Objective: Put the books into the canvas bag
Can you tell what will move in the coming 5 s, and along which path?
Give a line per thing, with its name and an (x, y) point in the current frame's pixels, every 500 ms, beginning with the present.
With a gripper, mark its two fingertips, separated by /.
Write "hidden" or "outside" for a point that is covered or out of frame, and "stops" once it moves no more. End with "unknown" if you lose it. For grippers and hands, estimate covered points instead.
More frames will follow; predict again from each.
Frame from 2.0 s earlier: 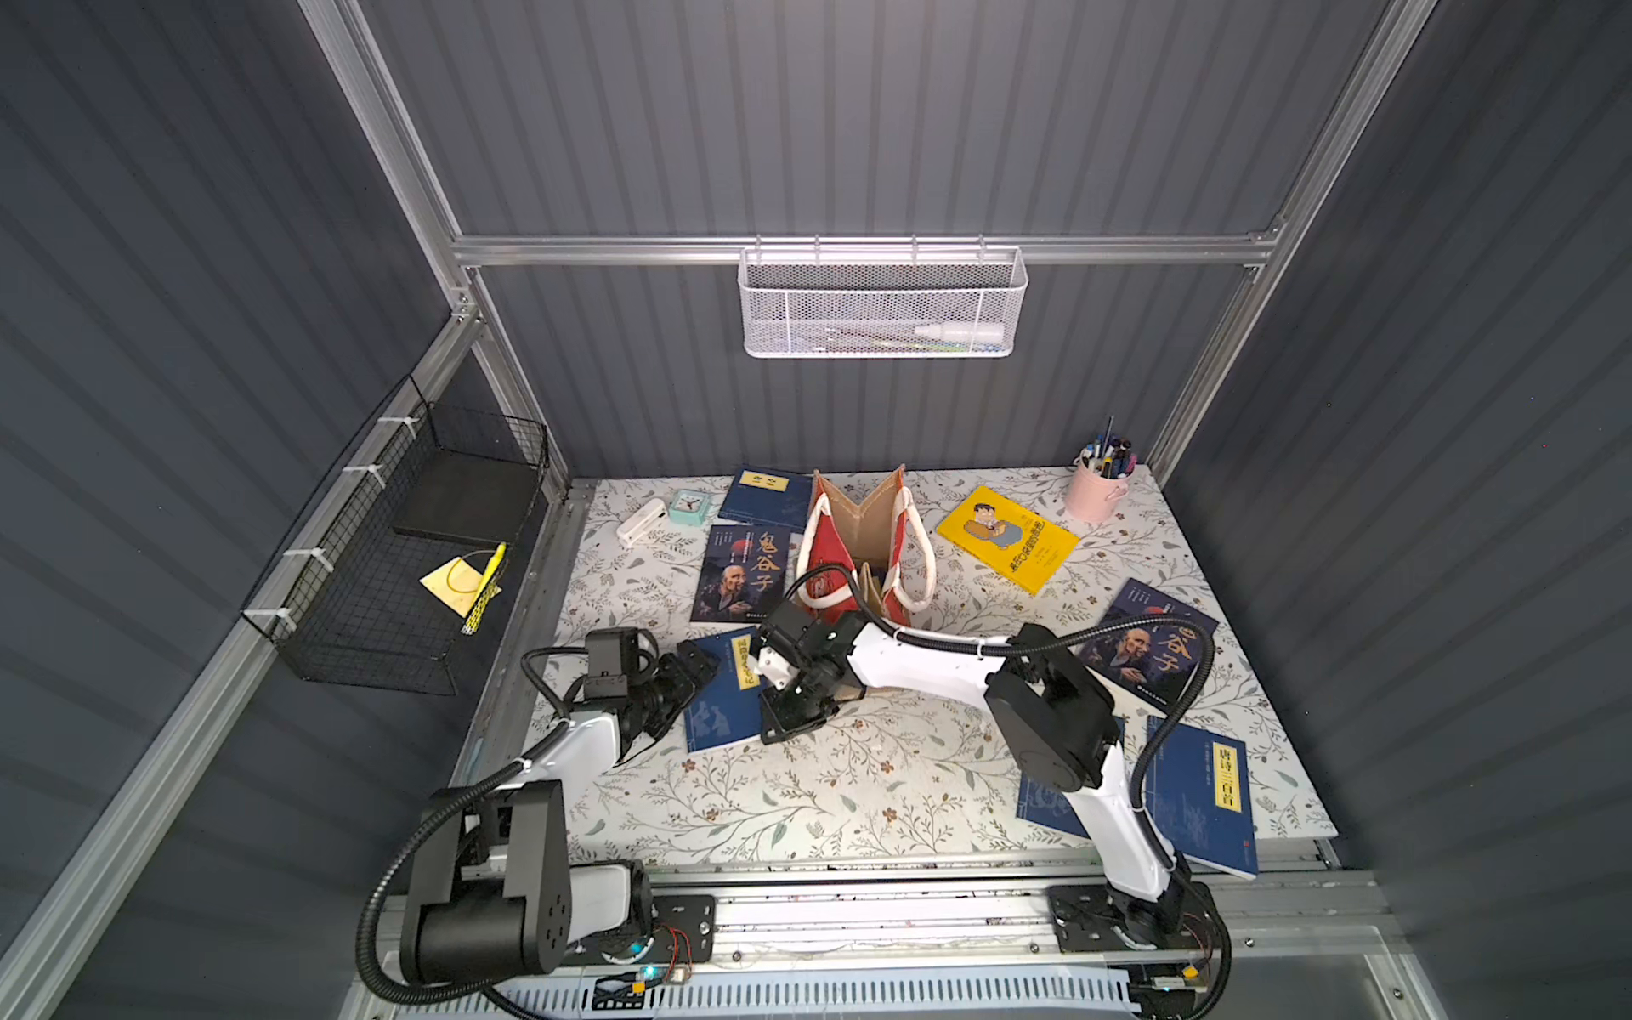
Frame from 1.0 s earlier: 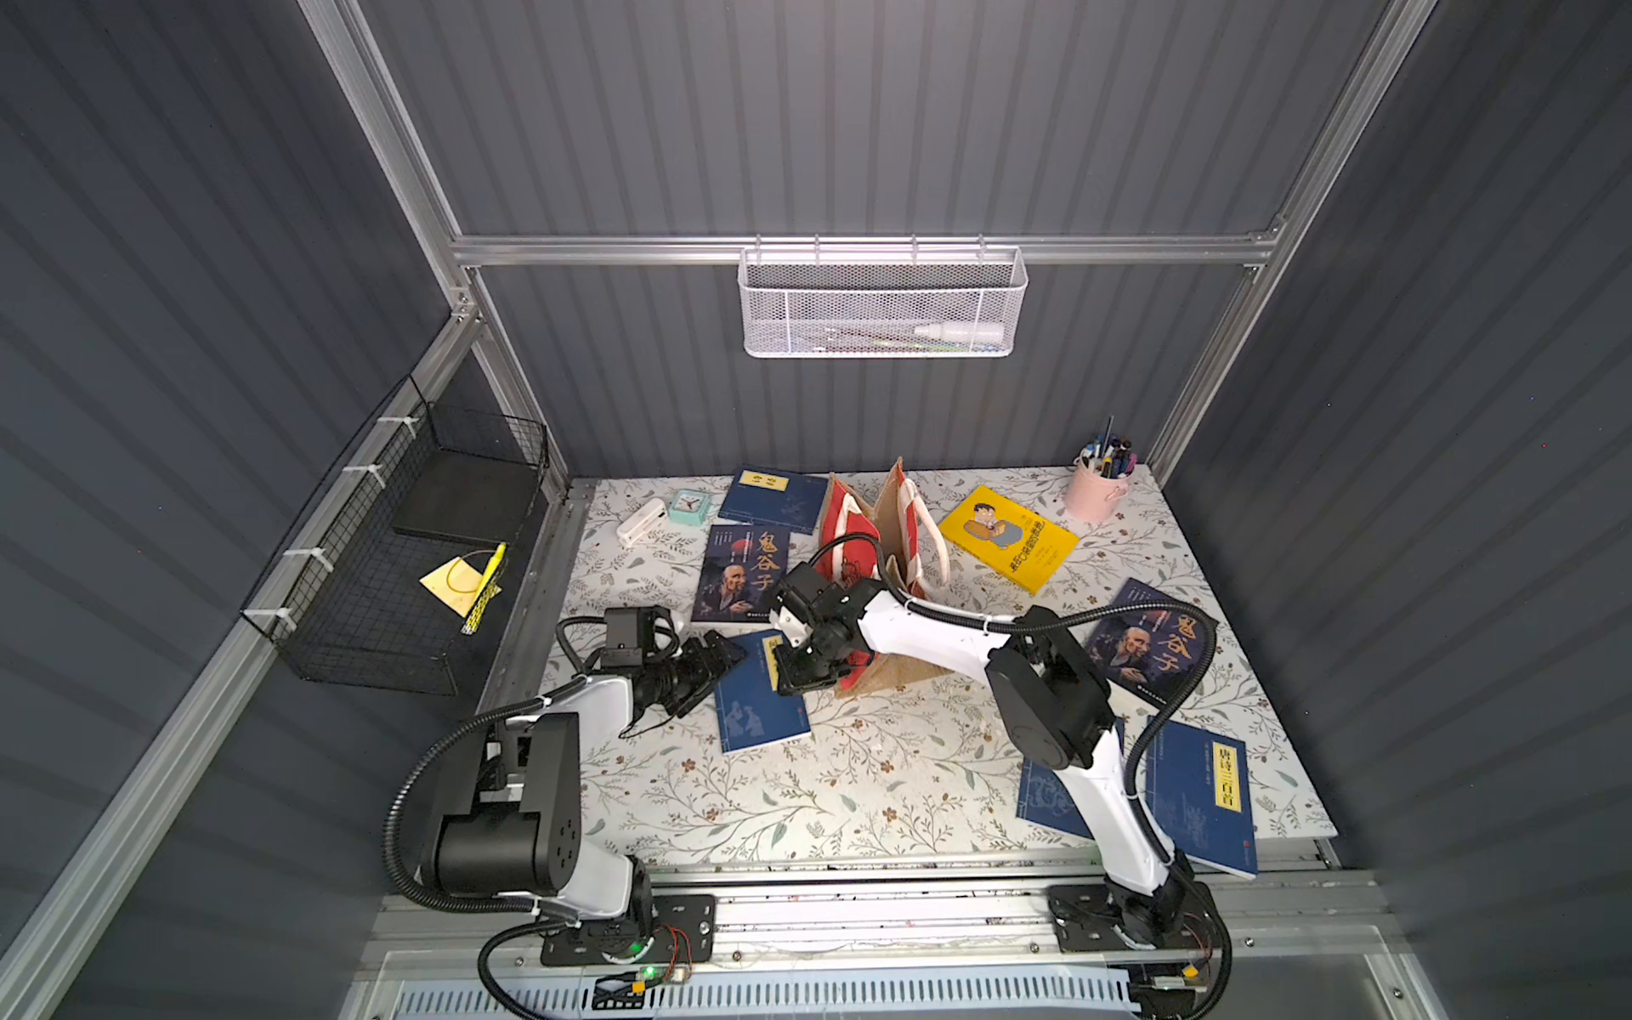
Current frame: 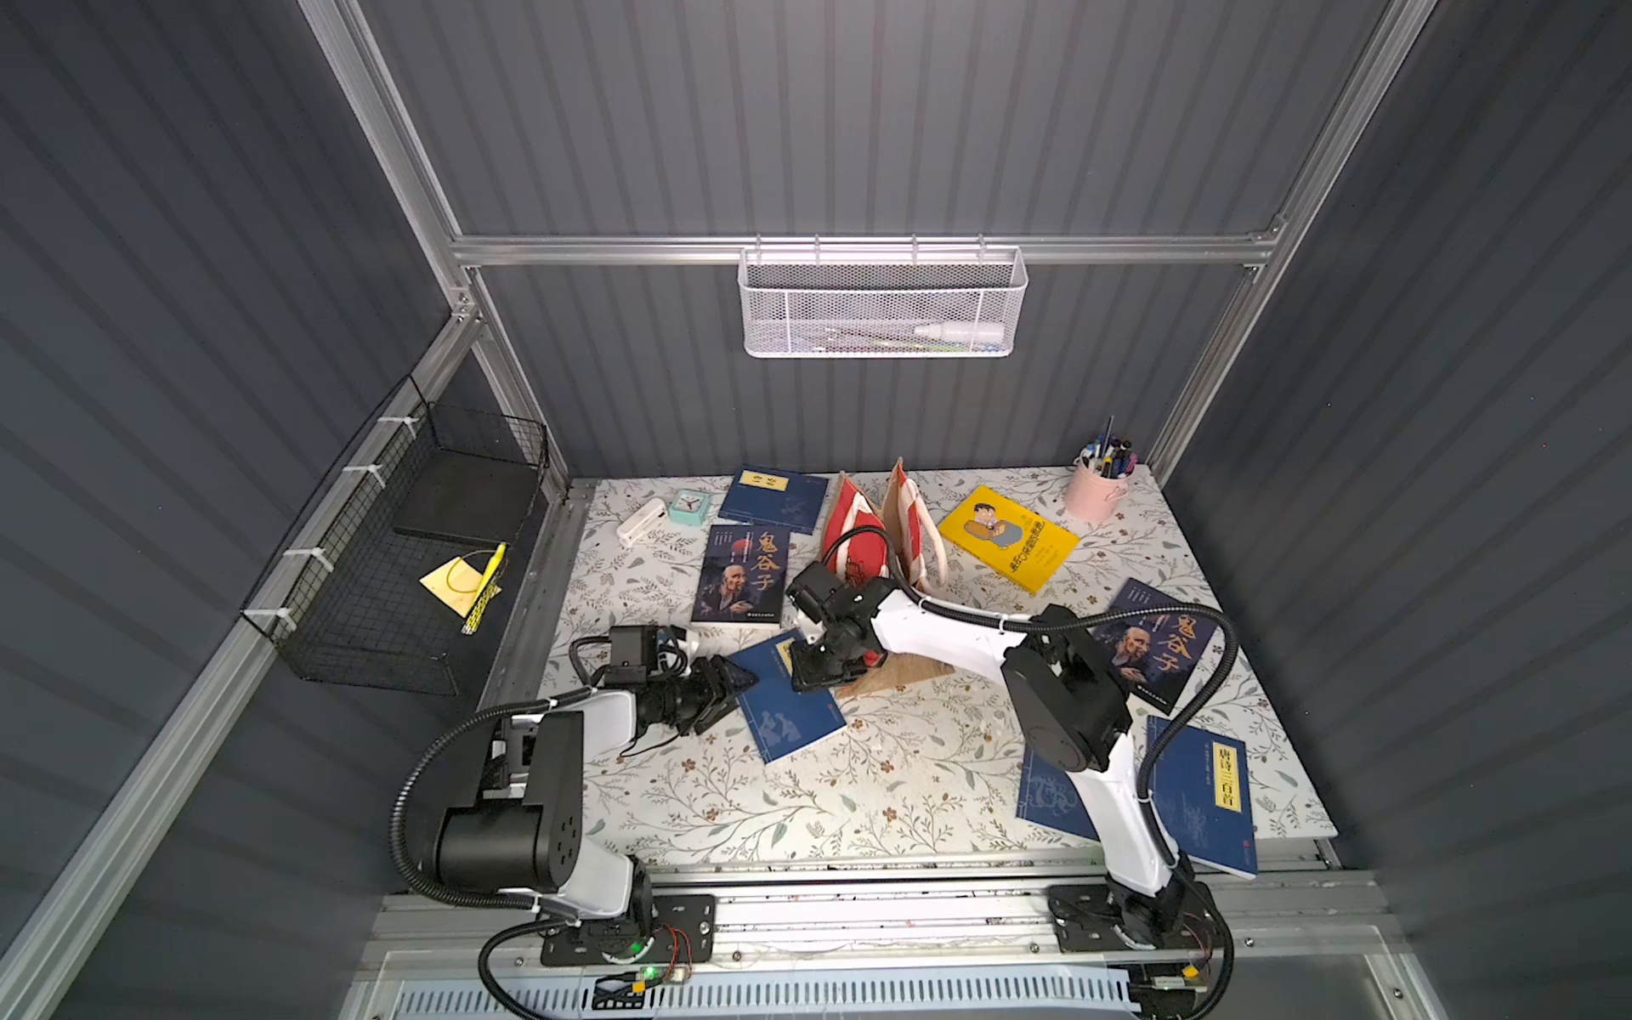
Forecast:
red and tan canvas bag: (882, 584) (885, 584) (895, 576) (895, 576) (898, 574) (898, 574) (893, 584) (893, 605) (860, 648) (851, 661) (850, 666)
blue book with yellow label: (785, 696) (785, 696) (783, 696) (780, 696) (768, 704) (757, 688) (734, 646) (729, 646) (717, 619) (757, 583) (810, 547)
left gripper: (757, 676)/(737, 701) (757, 676)/(737, 701) (752, 678)/(734, 704) (747, 678)/(732, 699) (752, 691)/(732, 711) (739, 673)/(724, 686) (720, 633)/(709, 646) (715, 633)/(704, 644) (706, 606)/(698, 619) (746, 570)/(737, 583) (798, 532)/(789, 547)
right gripper: (791, 673)/(798, 691) (801, 671)/(808, 688) (808, 668)/(816, 686) (806, 673)/(813, 691) (801, 683)/(811, 701) (793, 676)/(798, 691) (844, 559)/(851, 578) (801, 615)/(811, 635) (768, 610)/(780, 631) (809, 603)/(820, 621) (867, 600)/(876, 617)

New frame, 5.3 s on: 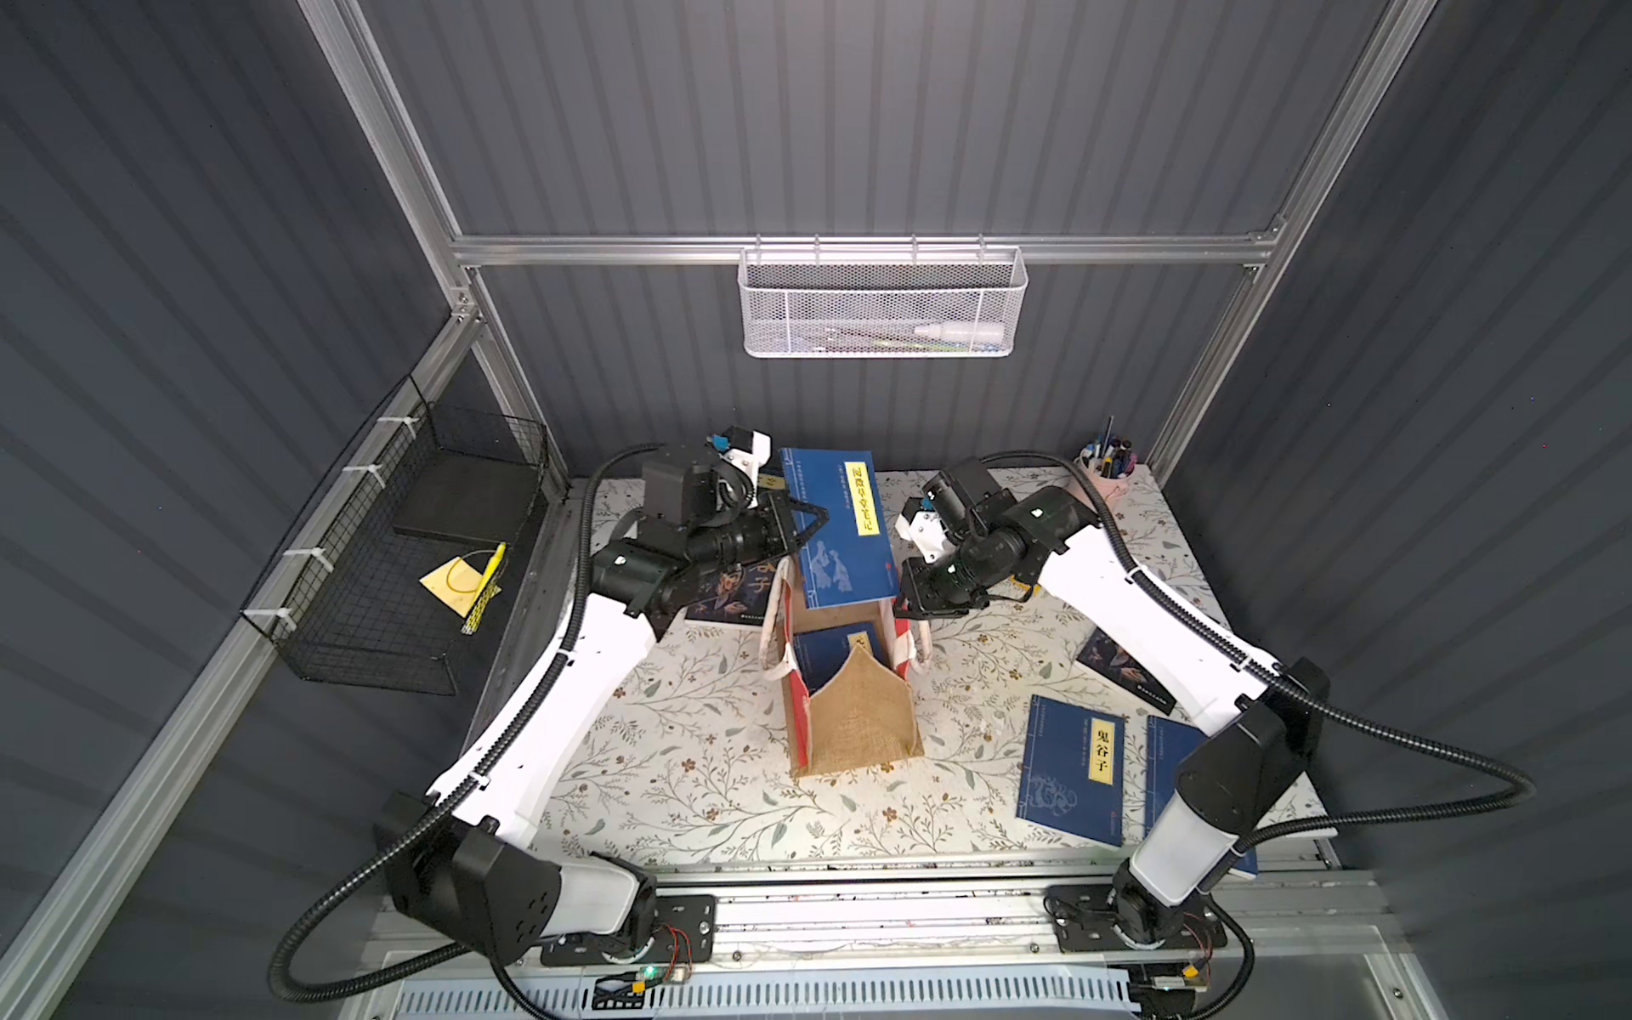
red and tan canvas bag: (849, 668) (850, 666) (852, 661) (850, 655) (851, 656) (852, 657) (852, 650) (859, 636) (863, 606) (862, 574) (860, 573)
blue book with yellow label: (839, 528) (840, 595) (838, 655) (842, 628) (849, 612) (853, 631) (854, 650) (858, 646) (859, 622) (859, 594) (859, 594)
left gripper: (826, 513)/(816, 528) (836, 582)/(828, 592) (828, 634)/(818, 642) (835, 609)/(824, 618) (840, 600)/(830, 610) (848, 606)/(833, 619) (836, 567)/(824, 588) (818, 566)/(809, 584) (815, 572)/(803, 582) (815, 534)/(806, 547) (895, 589)/(882, 617)
right gripper: (898, 599)/(905, 615) (907, 604)/(915, 620) (913, 607)/(920, 622) (906, 607)/(914, 622) (904, 607)/(912, 622) (905, 607)/(913, 622) (909, 604)/(917, 619) (914, 588)/(922, 603) (922, 556)/(931, 571) (954, 541)/(968, 557) (1044, 634)/(1067, 667)

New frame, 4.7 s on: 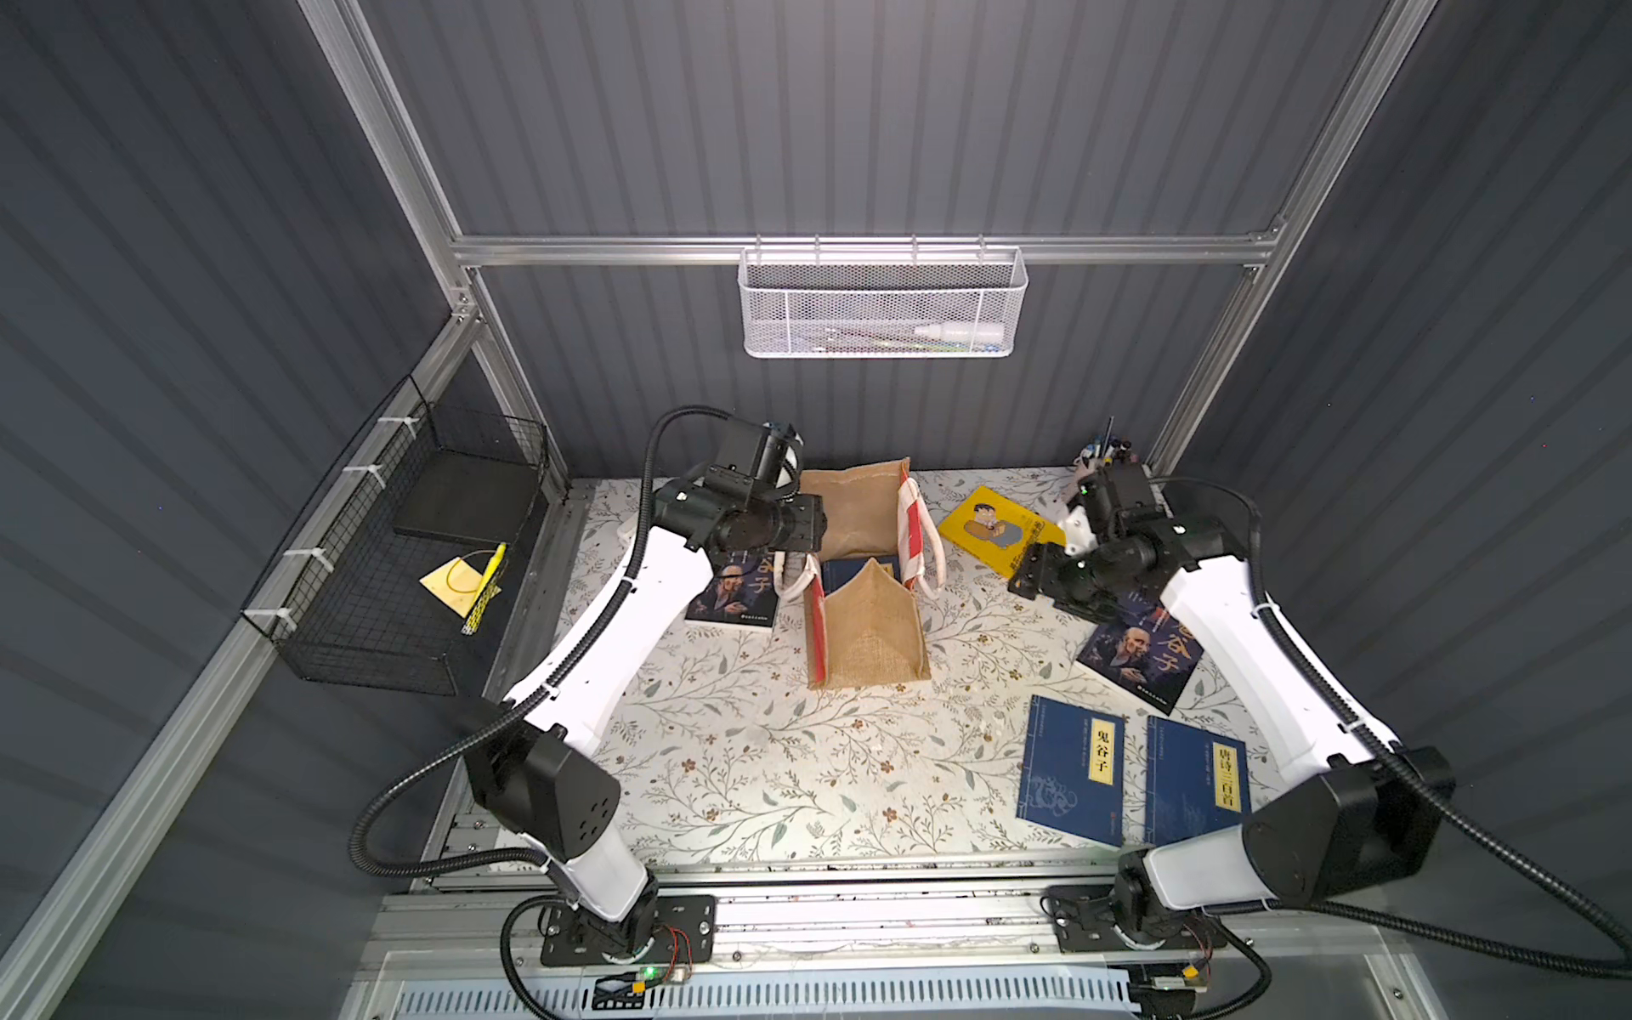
blue book with yellow label: (1071, 770) (1071, 770) (1069, 770) (1050, 764) (1032, 756) (1011, 744) (992, 743) (975, 742) (973, 740) (979, 738) (992, 682)
left gripper: (819, 525)/(811, 551) (961, 644)/(945, 674) (1018, 715)/(1002, 742) (1009, 715)/(1000, 736) (1006, 706)/(995, 725) (992, 697)/(980, 716) (968, 702)/(958, 724) (957, 707)/(946, 728) (954, 707)/(942, 728) (950, 705)/(941, 723) (956, 655)/(949, 676)
right gripper: (1010, 579)/(1025, 597) (1074, 683)/(1104, 728) (1084, 706)/(1117, 757) (1063, 700)/(1092, 749) (1048, 700)/(1074, 744) (1032, 705)/(1057, 742) (1012, 711)/(1036, 744) (1005, 722)/(1023, 748) (1006, 727)/(1022, 750) (1012, 725)/(1027, 748) (1021, 668)/(1038, 691)

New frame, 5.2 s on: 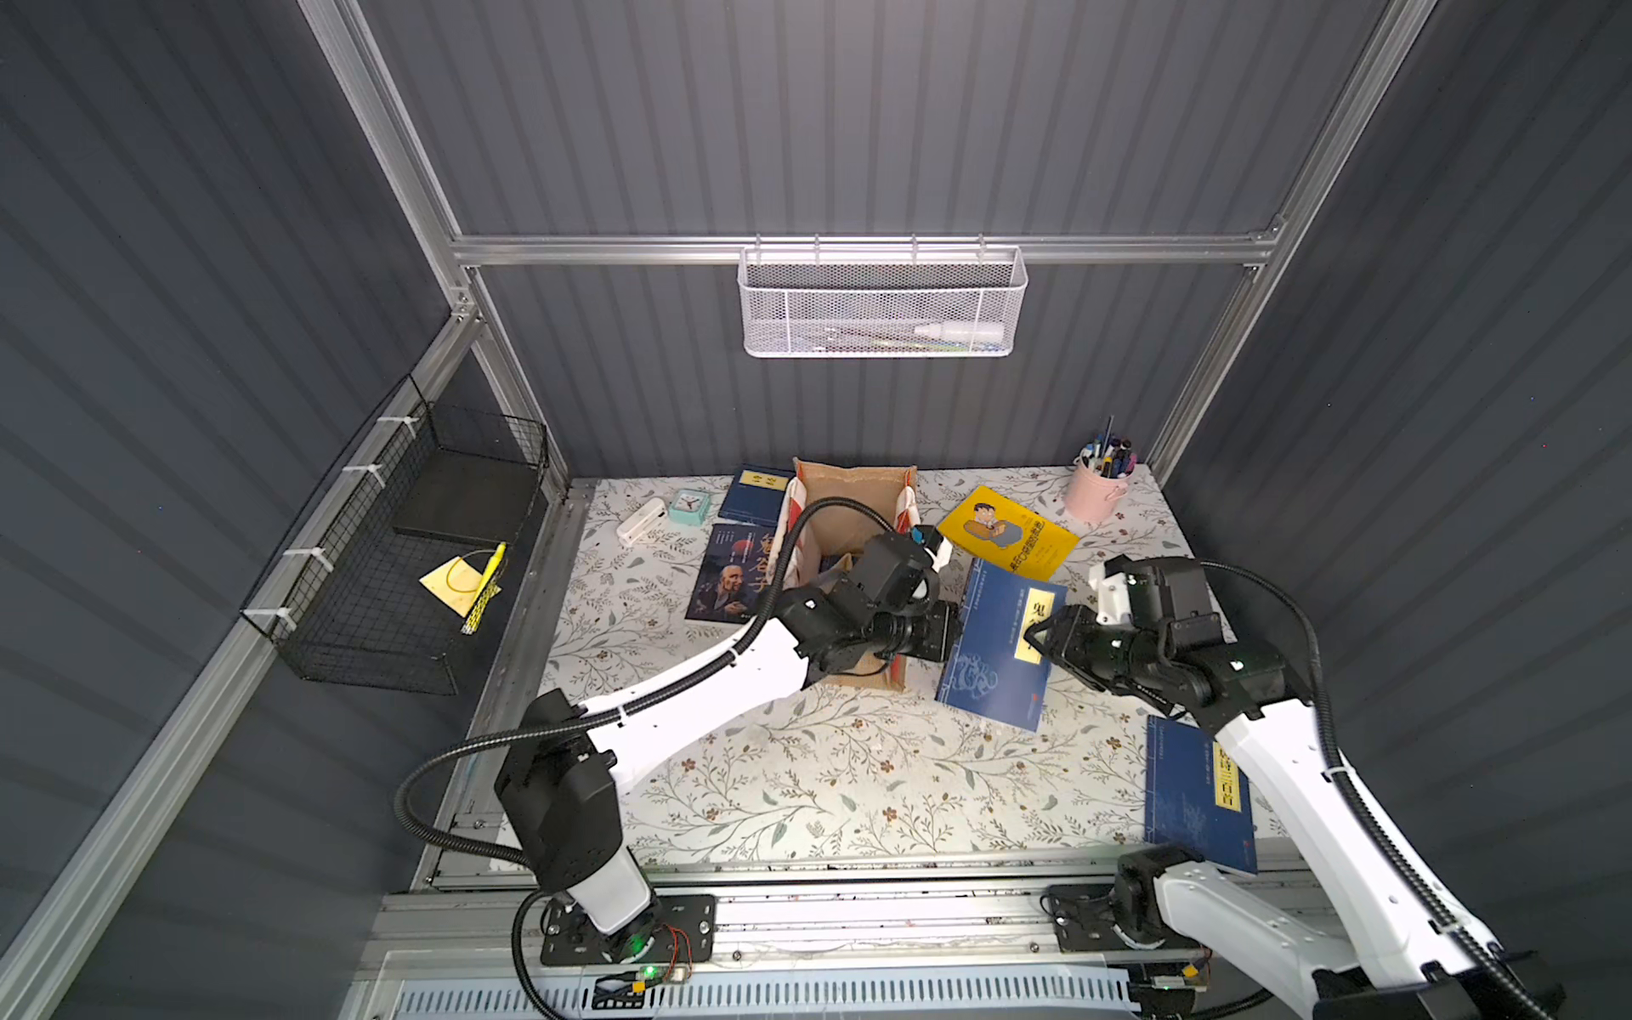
blue book with yellow label: (1000, 645) (949, 574) (936, 564) (961, 564) (955, 566) (949, 566) (949, 569) (895, 534) (842, 500) (820, 480) (853, 502)
left gripper: (961, 622)/(954, 645) (913, 571)/(908, 592) (895, 551)/(887, 566) (913, 548)/(903, 564) (915, 550)/(906, 562) (926, 548)/(913, 561) (921, 556)/(908, 569) (871, 528)/(861, 545) (821, 500)/(814, 521) (802, 481)/(797, 503) (839, 492)/(833, 512)
right gripper: (1025, 630)/(1043, 653) (995, 586)/(1030, 615) (987, 579)/(1025, 620) (972, 561)/(1002, 594) (972, 565)/(1003, 595) (972, 566)/(1005, 597) (966, 564)/(1000, 597) (938, 555)/(962, 582) (909, 546)/(925, 568) (897, 544)/(906, 562) (912, 553)/(920, 570)

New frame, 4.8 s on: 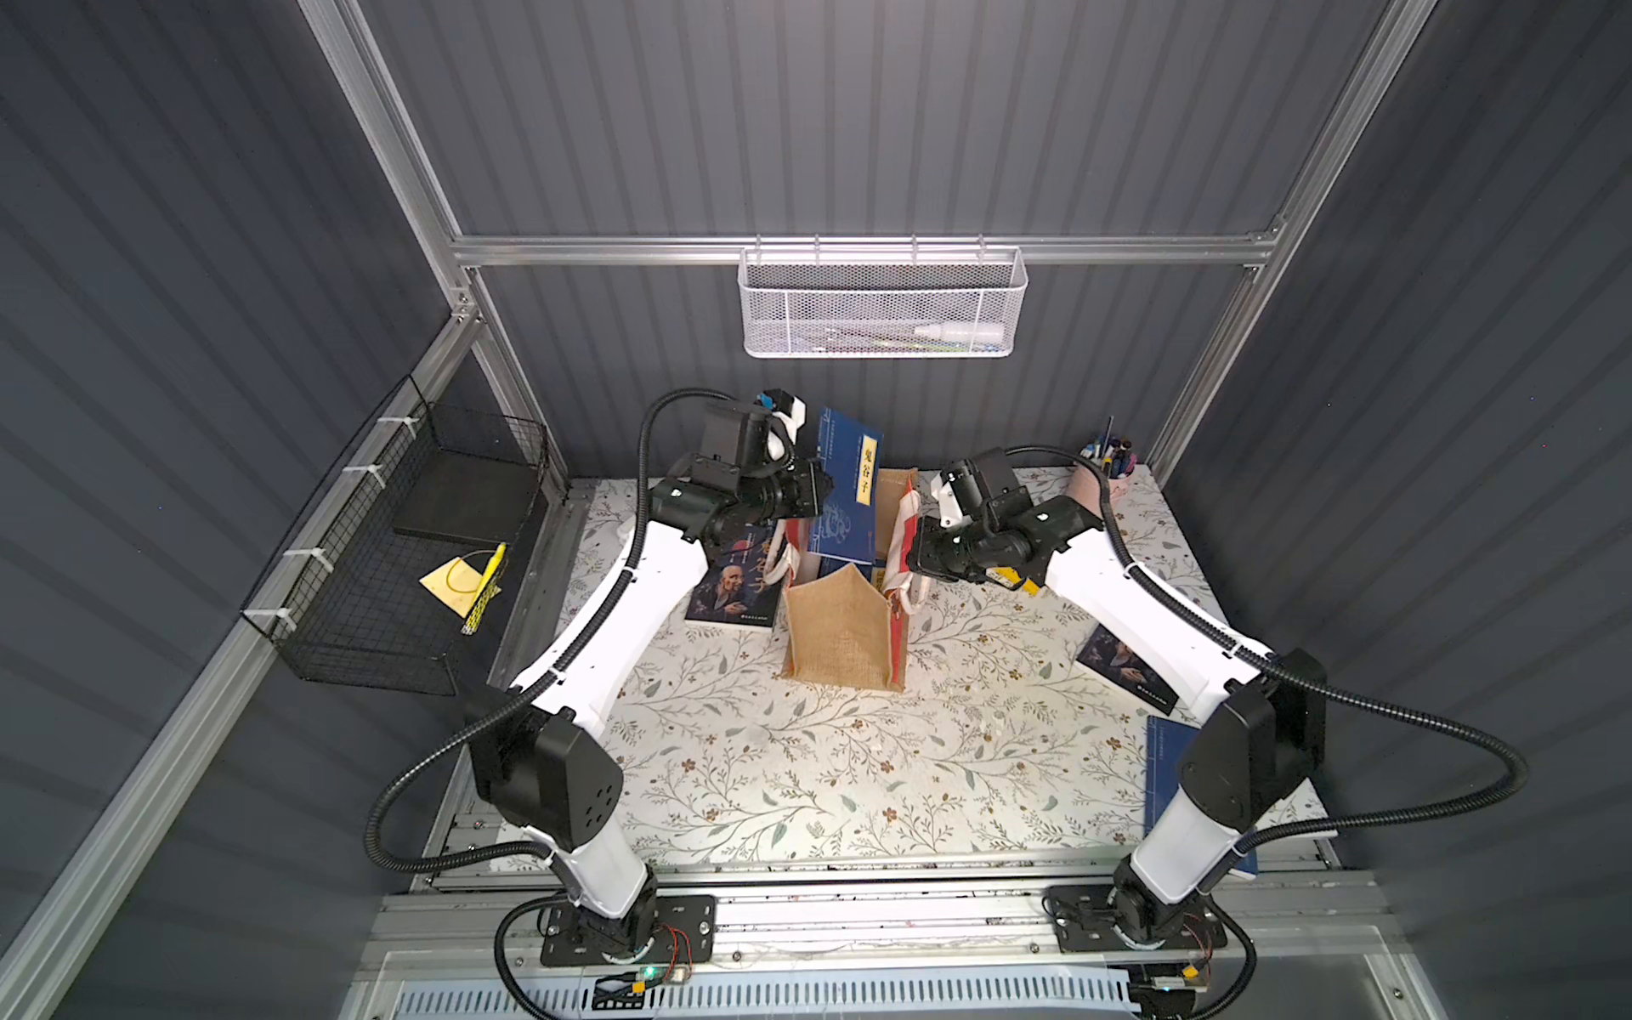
blue book with yellow label: (847, 487) (864, 533) (852, 564) (857, 574) (853, 576) (840, 600) (836, 602) hidden hidden hidden hidden
blue book with yellow label: (1199, 793) (1199, 793) (1199, 793) (1199, 793) (1199, 793) (1199, 793) (1199, 793) (1199, 793) (1196, 791) (1149, 753) (1058, 729)
left gripper: (831, 479)/(826, 500) (854, 518)/(847, 535) (859, 554)/(848, 569) (849, 557)/(836, 573) (846, 542)/(834, 562) (846, 530)/(838, 555) (868, 548)/(856, 573) (926, 570)/(910, 603) (966, 626)/(945, 656) (959, 638)/(936, 666) (960, 644)/(940, 672)
right gripper: (910, 551)/(918, 569) (915, 556)/(923, 574) (913, 556)/(921, 574) (915, 556)/(923, 571) (915, 556)/(923, 571) (914, 555)/(923, 572) (956, 562)/(970, 584) (1092, 625)/(1114, 655) (1137, 698)/(1178, 756) (1088, 680)/(1132, 741) (1005, 675)/(1055, 728)

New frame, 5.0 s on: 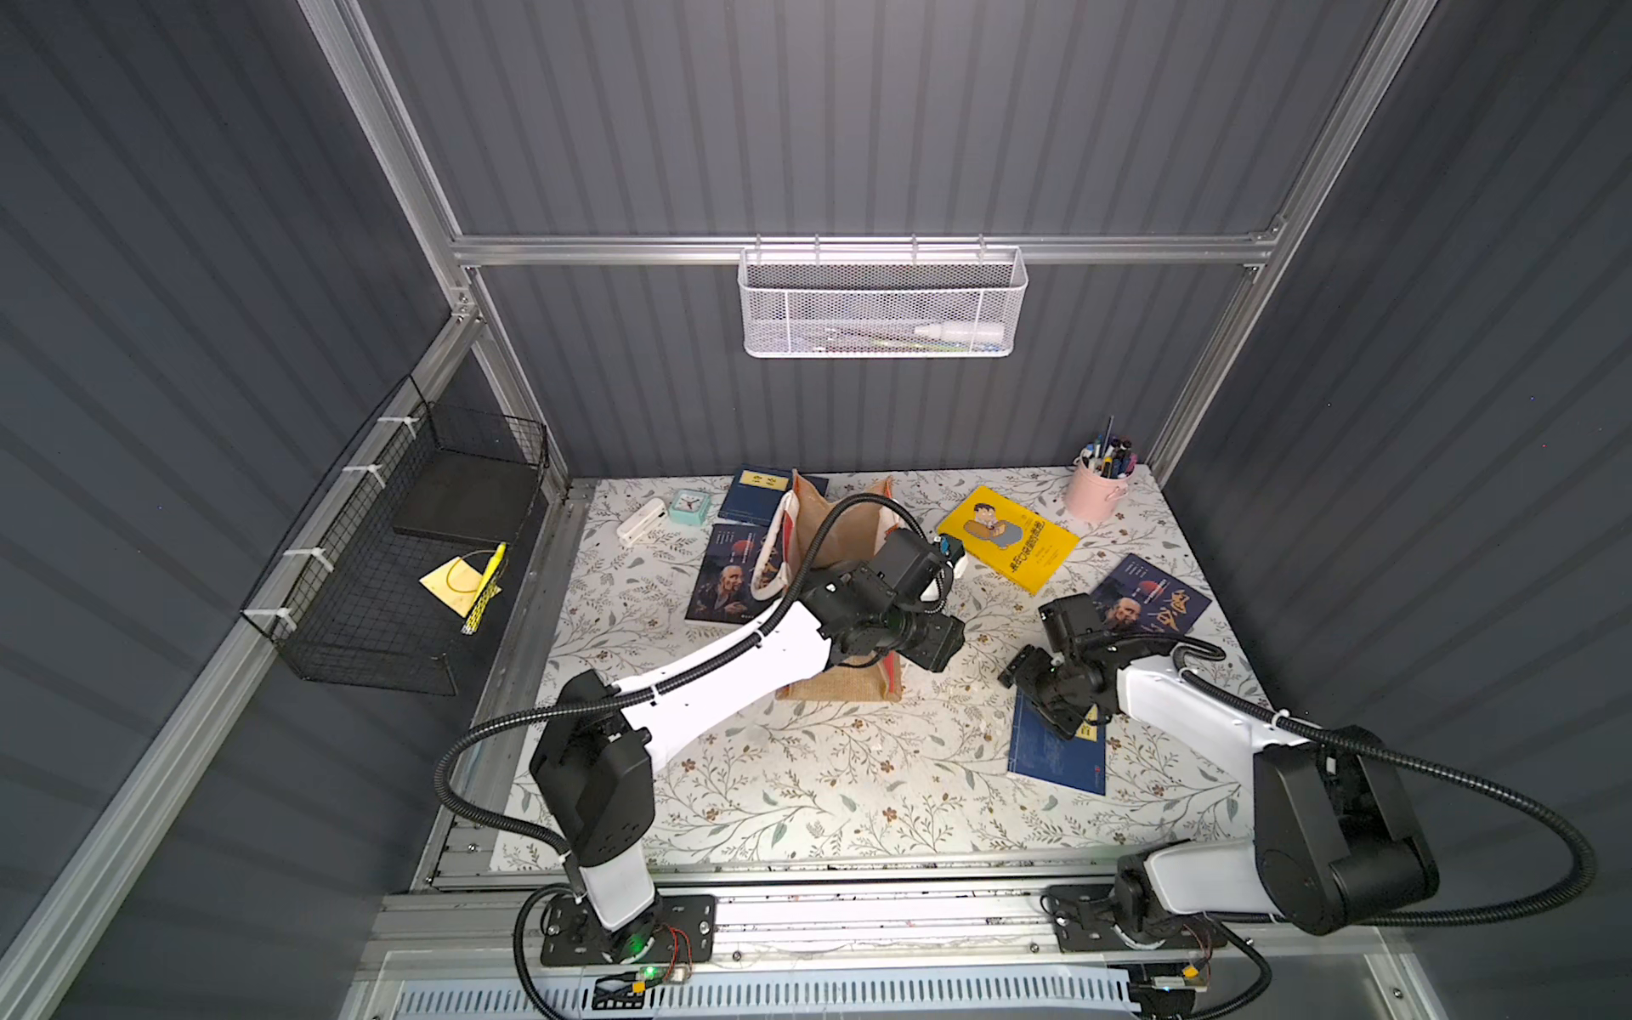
blue book with yellow label: (1058, 729) (1058, 728) (1055, 724) (1039, 711) (1033, 703) (1018, 689) stops
left gripper: (959, 643)/(938, 671) (980, 665)/(965, 692) (1001, 684)/(990, 709) (1023, 688)/(1007, 707) (1013, 674)/(993, 692) (1022, 685)/(998, 701) (1018, 679)/(993, 694) (1010, 667)/(984, 681) (1001, 655)/(976, 668) (993, 657)/(972, 670) (1002, 676)/(984, 687)
right gripper: (1002, 673)/(1053, 727) (1046, 693)/(1087, 747) (1078, 709)/(1111, 760) (1064, 707)/(1095, 747) (1057, 706)/(1089, 743) (1043, 700)/(1075, 736) stops

